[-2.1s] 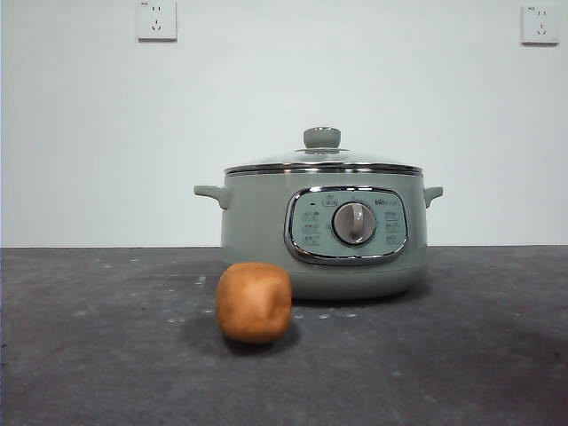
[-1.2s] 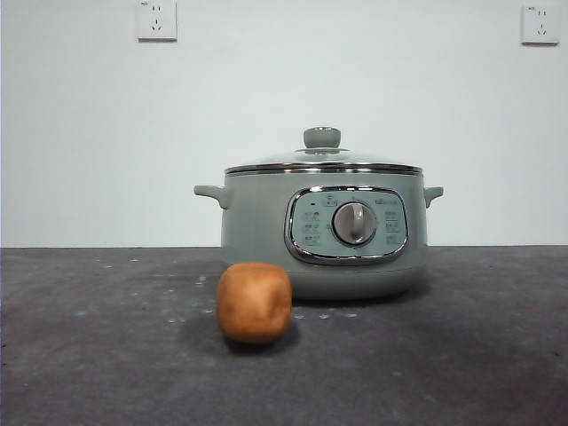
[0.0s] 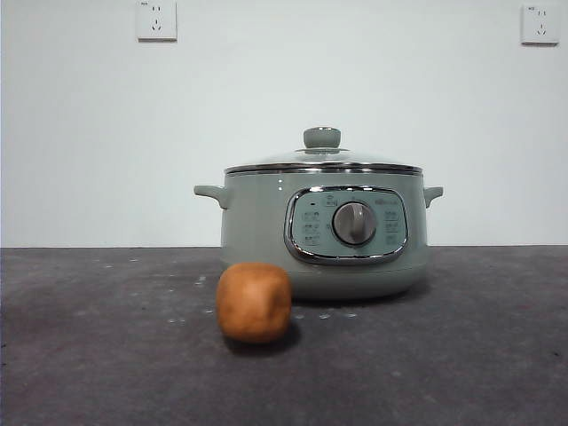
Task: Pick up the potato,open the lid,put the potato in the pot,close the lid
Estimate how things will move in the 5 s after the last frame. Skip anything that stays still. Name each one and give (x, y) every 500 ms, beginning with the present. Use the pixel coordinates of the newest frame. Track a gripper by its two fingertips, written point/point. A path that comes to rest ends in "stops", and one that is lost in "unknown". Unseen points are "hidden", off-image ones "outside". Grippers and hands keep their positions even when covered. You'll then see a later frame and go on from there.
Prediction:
orange-brown potato: (254, 303) (254, 303) (254, 303) (254, 303) (254, 303) (253, 301) (251, 296) (357, 57) hidden hidden hidden
left gripper: outside outside outside outside outside outside outside outside outside (264, 88)/(317, 66) (283, 130)/(334, 118)
right gripper: outside outside outside outside (282, 117)/(373, 178) (213, 244)/(312, 269) (215, 288)/(294, 291) (321, 55)/(404, 64) outside outside outside

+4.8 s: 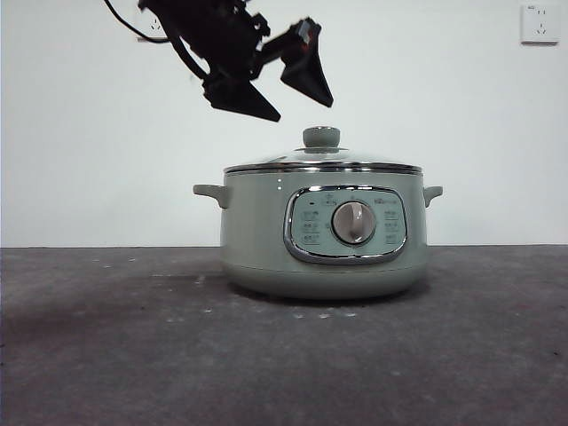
glass pot lid: (323, 157) (323, 157) (323, 157) (323, 157) (323, 157) (322, 151) (281, 78) (176, 26) (106, 12) (75, 9) (70, 9)
left gripper: (280, 119)/(331, 106) (287, 143)/(339, 134) (301, 147)/(352, 139) (307, 152)/(351, 149) (314, 150)/(344, 146) (314, 142)/(341, 137) (273, 61)/(302, 56) outside outside outside outside
right gripper: outside outside outside outside outside outside outside outside (319, 59)/(364, 68) (298, 159)/(334, 162) (291, 221)/(330, 221)

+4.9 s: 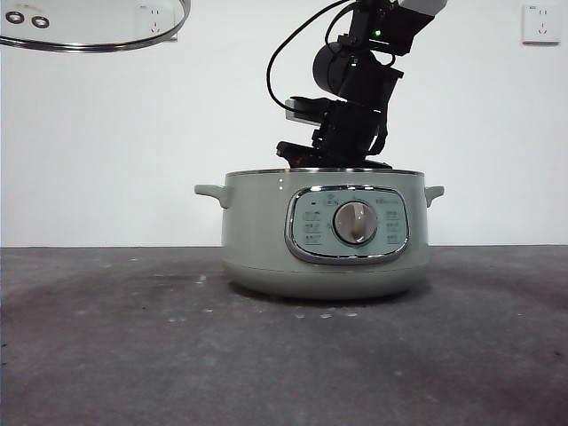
glass pot lid: (67, 9) (89, 10) (128, 19) (230, 70) (299, 137) (316, 143) (318, 151) (322, 154) stops
left gripper: outside outside outside (224, 48)/(258, 43) (292, 120)/(320, 114) (309, 131)/(335, 125) (311, 142)/(338, 136) (315, 146)/(343, 140) (316, 147)/(344, 141) (316, 148)/(344, 143) (309, 145)/(341, 139)

